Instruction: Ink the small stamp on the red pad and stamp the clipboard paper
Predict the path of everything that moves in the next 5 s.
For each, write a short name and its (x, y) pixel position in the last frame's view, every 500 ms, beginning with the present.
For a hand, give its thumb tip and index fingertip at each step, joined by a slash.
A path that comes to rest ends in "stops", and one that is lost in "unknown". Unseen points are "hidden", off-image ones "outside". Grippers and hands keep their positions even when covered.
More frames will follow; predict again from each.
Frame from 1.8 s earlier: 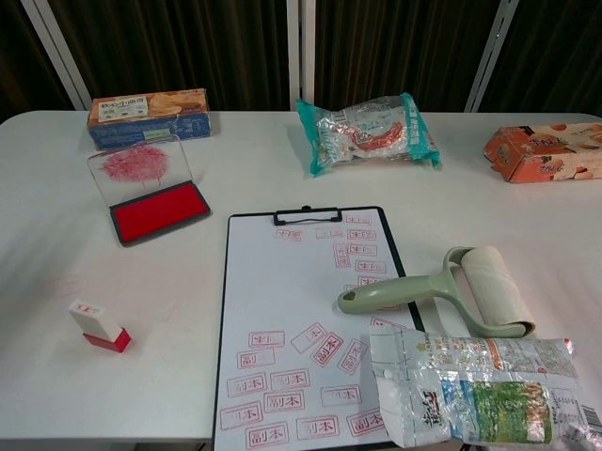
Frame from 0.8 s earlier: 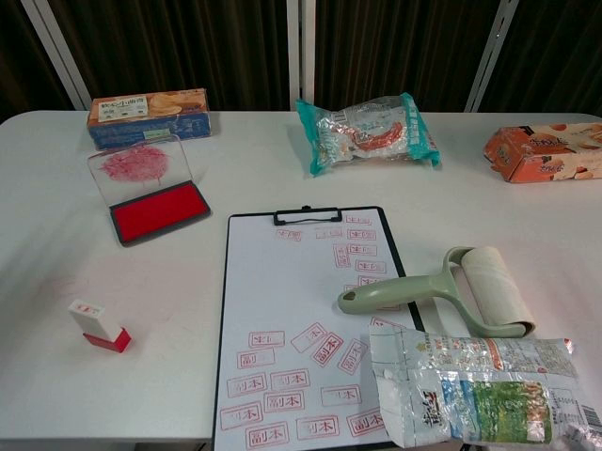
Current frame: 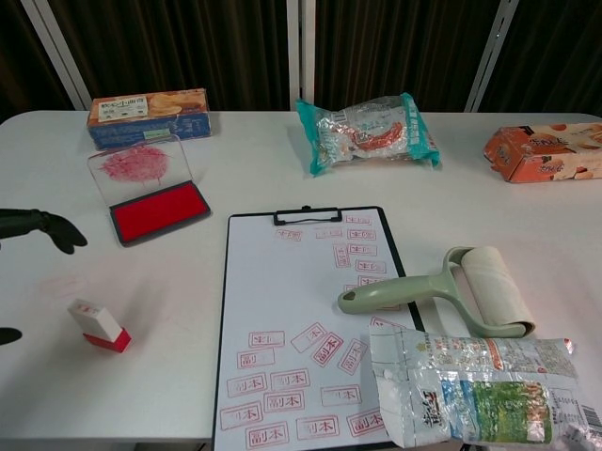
small white and red stamp: (100, 326) (100, 326) (100, 326) (99, 326) (99, 327) (116, 258) (139, 187) (155, 186) (160, 193) (163, 193) (170, 174)
left robot hand: (20, 335)/(71, 252) (54, 345)/(93, 293) (75, 342)/(104, 306) (85, 338)/(106, 312) (93, 334)/(104, 315) (112, 262)/(119, 244) (137, 188)/(141, 171) (155, 185)/(157, 171) (162, 192)/(163, 179) (167, 195)/(165, 180) (173, 174)/(172, 158)

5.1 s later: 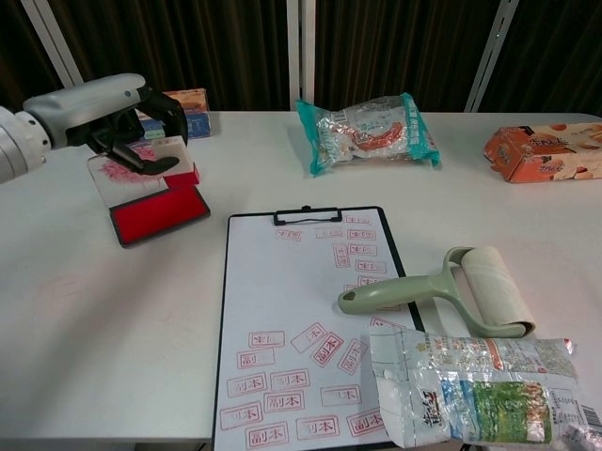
small white and red stamp: (175, 162) (224, 201) (244, 207) (250, 203) (254, 207) (249, 208) (252, 211) (254, 212) (251, 211) (245, 198) (176, 149)
left robot hand: (177, 161)/(177, 144) (228, 202)/(228, 185) (248, 208)/(248, 191) (253, 203)/(253, 187) (257, 207)/(257, 191) (254, 208)/(253, 192) (257, 213)/(256, 196) (257, 215)/(257, 198) (256, 215)/(256, 196) (249, 200)/(249, 182) (179, 150)/(180, 129)

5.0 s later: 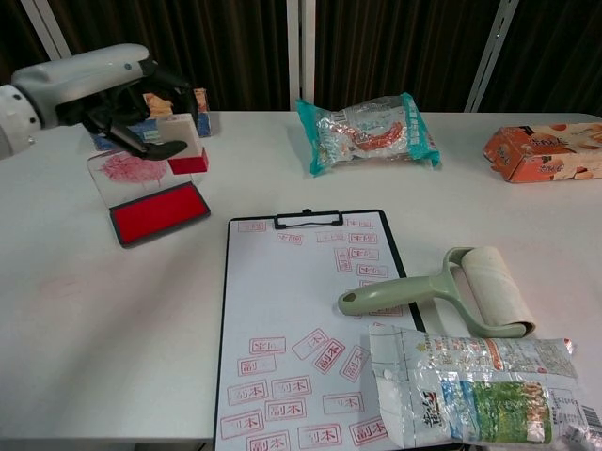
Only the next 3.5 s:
small white and red stamp: (182, 144) (92, 217) (69, 256) (60, 269) (58, 275) (59, 270) (60, 257) (61, 257)
left robot hand: (185, 145)/(186, 124) (94, 219)/(95, 199) (72, 260)/(73, 240) (65, 274)/(62, 253) (63, 285)/(62, 259) (62, 278)/(62, 251) (58, 273)/(60, 237) (44, 243)/(48, 207)

